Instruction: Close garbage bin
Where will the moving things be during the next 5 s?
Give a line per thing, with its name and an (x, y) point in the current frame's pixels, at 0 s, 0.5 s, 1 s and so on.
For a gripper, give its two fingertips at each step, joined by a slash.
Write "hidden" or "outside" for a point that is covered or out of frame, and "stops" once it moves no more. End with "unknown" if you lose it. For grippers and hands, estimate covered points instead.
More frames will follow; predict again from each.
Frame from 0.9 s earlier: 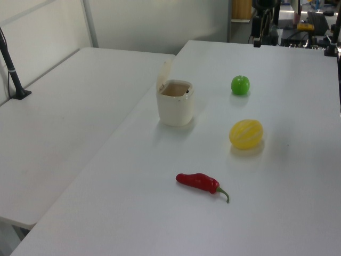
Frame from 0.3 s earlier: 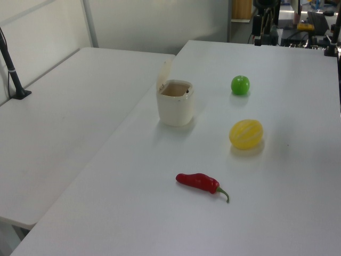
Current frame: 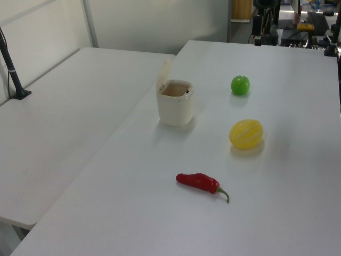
white garbage bin lid: (164, 75) (164, 75) (164, 75) (164, 75) (164, 75) (164, 75) (164, 75) (164, 75) (164, 75) (167, 76) (171, 79)
gripper: (266, 34)/(258, 45) (264, 40)/(260, 46) (261, 44)/(261, 44) (242, 44)/(242, 44) (213, 33)/(213, 33) (185, 33)/(185, 33) (169, 47)/(168, 47) (159, 52)/(159, 52) (158, 56)/(158, 56) (163, 66)/(163, 66) (172, 73)/(172, 73)

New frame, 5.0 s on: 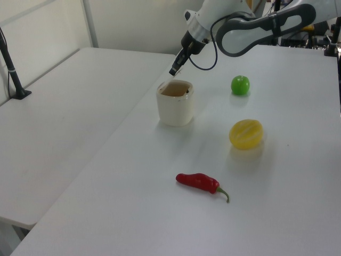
white garbage bin lid: (170, 79) (173, 84) (174, 87) stops
gripper: (172, 73)/(172, 73) (179, 79)/(179, 79) (183, 83)/(183, 83) (184, 88)/(184, 88) (184, 89)/(184, 89) (184, 89)/(184, 89) (184, 89)/(184, 89) (184, 89)/(184, 89) (193, 77)/(193, 77) (226, 62)/(226, 62) (253, 51)/(250, 54)

